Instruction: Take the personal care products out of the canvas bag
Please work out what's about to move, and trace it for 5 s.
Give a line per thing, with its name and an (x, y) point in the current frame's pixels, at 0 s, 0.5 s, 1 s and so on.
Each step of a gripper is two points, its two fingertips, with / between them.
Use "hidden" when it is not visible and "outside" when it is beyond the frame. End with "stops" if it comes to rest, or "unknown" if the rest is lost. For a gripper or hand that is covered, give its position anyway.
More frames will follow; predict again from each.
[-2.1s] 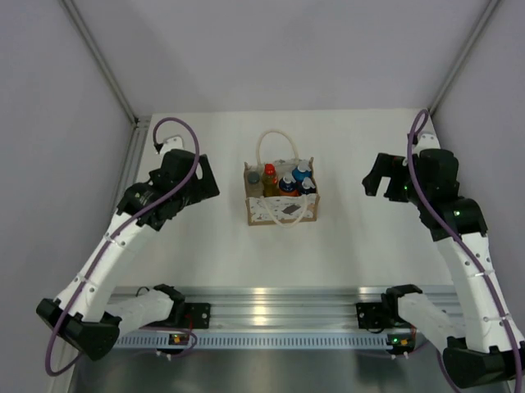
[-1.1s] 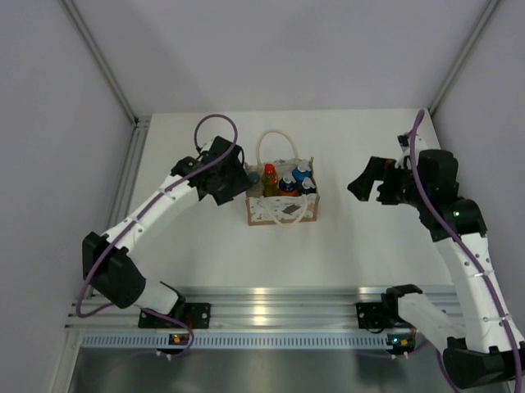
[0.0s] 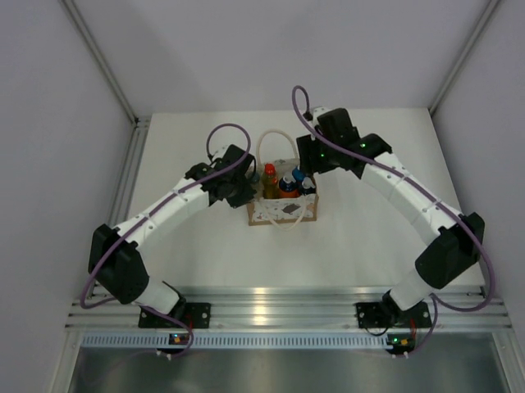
orange bottle with light blue top: (300, 181) (300, 181) (300, 181) (300, 181) (300, 181) (302, 174) (315, 160) (341, 145) (357, 167) (352, 166) (349, 165)
robot's right gripper: (300, 170)/(316, 164) (297, 163)/(305, 160) (298, 163)/(303, 161) (299, 167)/(304, 165) (300, 167)/(303, 165) (300, 157)/(304, 155) (308, 131)/(312, 130) (343, 115)/(348, 114) (360, 146)/(364, 145) (353, 147)/(357, 147) (343, 146)/(359, 146)

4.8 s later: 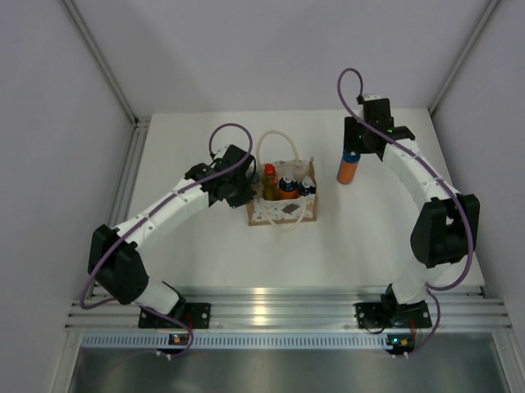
orange bottle with navy top: (305, 196) (305, 196) (305, 196) (305, 196) (305, 196) (308, 186) (317, 157) (364, 156) (390, 171) (388, 169) (386, 166)
robot's right gripper: (345, 147)/(361, 147) (316, 148)/(330, 144) (303, 174)/(312, 171) (303, 182)/(309, 179) (304, 181)/(308, 179) (307, 165)/(310, 164) (318, 134)/(322, 132) (374, 126)/(378, 126) (401, 151)/(405, 151) (393, 149)/(396, 150) (387, 144)/(401, 147)

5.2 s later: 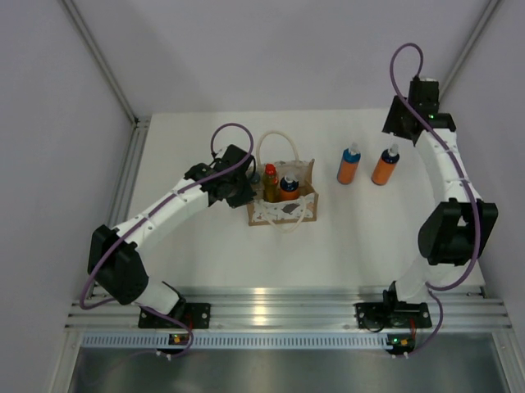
orange bottle with navy top: (288, 193) (288, 193) (288, 193) (288, 193) (288, 193) (288, 193) (288, 193) (289, 193) (296, 186) (311, 167) (355, 160)
robot's right gripper: (387, 128)/(403, 132) (310, 143)/(323, 141) (280, 181)/(289, 176) (285, 177)/(290, 174) (286, 176)/(289, 175) (285, 176)/(289, 175) (286, 177)/(289, 175) (287, 177)/(290, 175) (291, 164)/(295, 162) (317, 138)/(320, 137) (362, 128)/(366, 128)

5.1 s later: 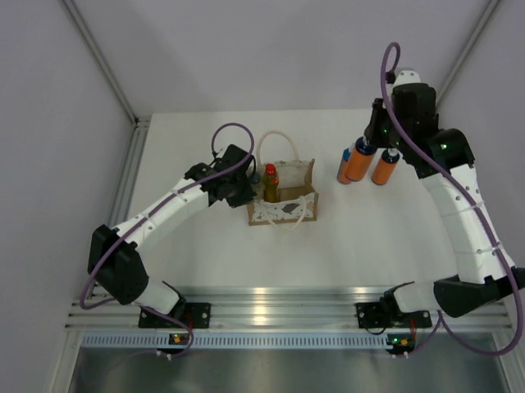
orange bottle with navy top: (361, 159) (375, 176) (378, 183) (373, 180) stops
robot's right gripper: (368, 132)/(372, 132) (391, 163)/(394, 164) (385, 160)/(388, 161) (378, 156)/(381, 157) (371, 147)/(384, 150) (321, 143)/(335, 143) (273, 171)/(287, 168) (266, 169)/(279, 164) (265, 171)/(275, 168) (267, 171)/(274, 169) (269, 171)/(276, 169)

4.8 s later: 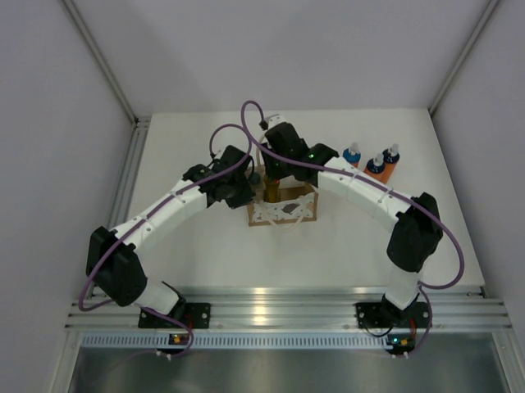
yellow bottle with red cap: (272, 187) (277, 183) (285, 173) (300, 154) (336, 157) (350, 182) (353, 189) stops
robot's left gripper: (252, 201)/(252, 201) (252, 201)/(252, 201) (252, 201)/(252, 201) (252, 201)/(252, 201) (252, 201)/(252, 201) (252, 201)/(252, 201) (252, 201)/(252, 201) (247, 202)/(255, 198) (241, 180)/(253, 176) (250, 177)/(262, 175) (248, 182)/(262, 181)
robot's right gripper: (267, 171)/(274, 169) (274, 171)/(281, 168) (280, 154)/(287, 151) (298, 127)/(306, 124) (342, 126)/(351, 125) (358, 161)/(366, 161) (358, 170)/(365, 170) (350, 162)/(369, 162) (351, 149)/(371, 148) (349, 156)/(369, 156) (347, 160)/(366, 159)

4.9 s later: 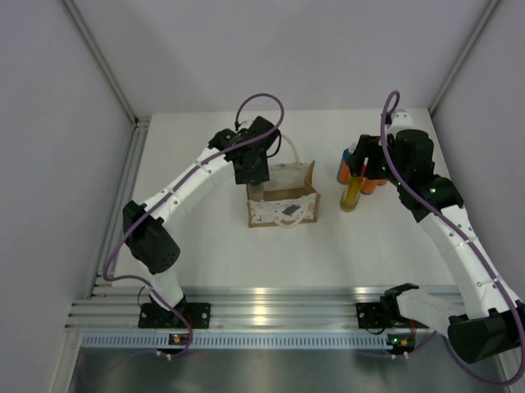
clear bottle with dark grey cap: (257, 192) (257, 192) (257, 192) (257, 192) (257, 192) (258, 192) (259, 192) (261, 192) (263, 192) (266, 192) (269, 190)
robot's left gripper: (248, 182)/(261, 180) (249, 185)/(262, 183) (248, 185)/(262, 183) (248, 185)/(263, 184) (247, 185)/(263, 183) (249, 185)/(264, 184) (251, 185)/(266, 184) (253, 186)/(268, 185) (257, 190)/(271, 188) (258, 189)/(272, 187) (263, 191)/(277, 189)

